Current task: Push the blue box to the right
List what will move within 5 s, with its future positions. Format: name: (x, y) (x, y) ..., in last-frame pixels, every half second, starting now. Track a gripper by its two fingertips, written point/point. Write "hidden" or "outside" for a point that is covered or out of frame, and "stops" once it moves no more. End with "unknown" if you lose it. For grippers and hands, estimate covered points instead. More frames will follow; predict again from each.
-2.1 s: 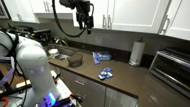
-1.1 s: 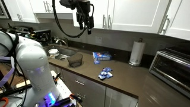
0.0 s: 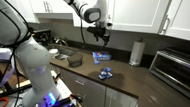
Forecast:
gripper: (105, 45)/(98, 42) (107, 45)/(99, 42) (104, 52)/(97, 48) (107, 57)/(100, 53) (107, 51)/(100, 48) (108, 53)/(101, 50) (107, 55)/(101, 52) (107, 58)/(101, 55) (107, 58)/(101, 55) stops

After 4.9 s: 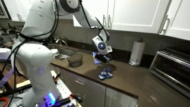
blue snack box: (102, 56) (102, 56) (102, 56) (102, 56) (102, 56) (102, 56) (103, 56) (103, 56) (105, 57) (107, 58) (109, 59)
gripper: (108, 57)/(102, 54) (109, 57)/(103, 55) (110, 53)/(104, 52) (109, 52)/(103, 51) (110, 52)/(104, 52) (112, 53)/(106, 53) (113, 53)/(107, 54) (113, 55)/(108, 55) (116, 55)/(110, 55) (118, 57)/(112, 57) (123, 60)/(116, 59)

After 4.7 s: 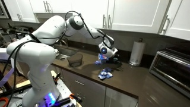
blue snack box: (108, 58) (109, 59) (111, 60) (111, 60) (111, 60) (111, 60) (112, 60) (113, 61) (113, 62) (114, 63) (114, 64)
gripper: (120, 58)/(113, 58) (123, 61)/(117, 60) (121, 61)/(115, 60) (118, 54)/(112, 53) (115, 56)/(109, 54) (114, 59)/(109, 57) (116, 60)/(110, 59) (118, 61)/(112, 59) (119, 62)/(113, 60) (119, 63)/(113, 62) (118, 65)/(112, 63)

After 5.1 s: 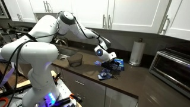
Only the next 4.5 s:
gripper: (118, 65)/(112, 63) (119, 66)/(113, 64) (119, 67)/(113, 65) (119, 68)/(113, 65) (117, 69)/(111, 65) (115, 67)/(109, 64) (111, 66)/(105, 63) (107, 66)/(101, 62) (103, 63)/(97, 59) (99, 62)/(94, 57)

